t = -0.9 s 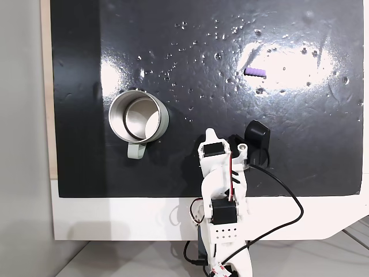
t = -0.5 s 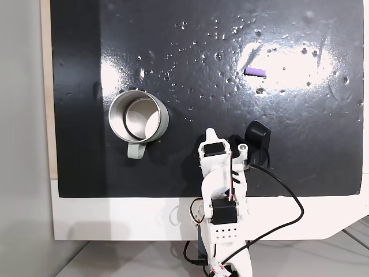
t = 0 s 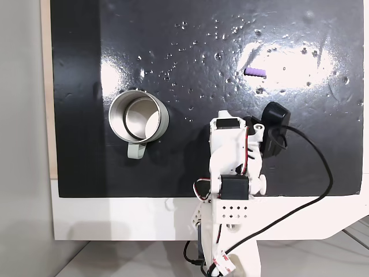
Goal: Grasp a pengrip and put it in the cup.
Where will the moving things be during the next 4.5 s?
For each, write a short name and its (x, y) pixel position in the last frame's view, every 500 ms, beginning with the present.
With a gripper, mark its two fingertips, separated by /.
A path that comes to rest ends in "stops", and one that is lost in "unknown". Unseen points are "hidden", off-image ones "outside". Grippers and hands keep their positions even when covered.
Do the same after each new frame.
gripper: (227, 113)/(227, 113) (239, 93)/(239, 93) (254, 76)/(254, 74) (258, 79)/(259, 58) (258, 83)/(258, 73) (263, 83)/(263, 82) (218, 71)/(218, 70) (155, 91)/(155, 90) (142, 115)/(141, 113) (143, 116)/(126, 84)

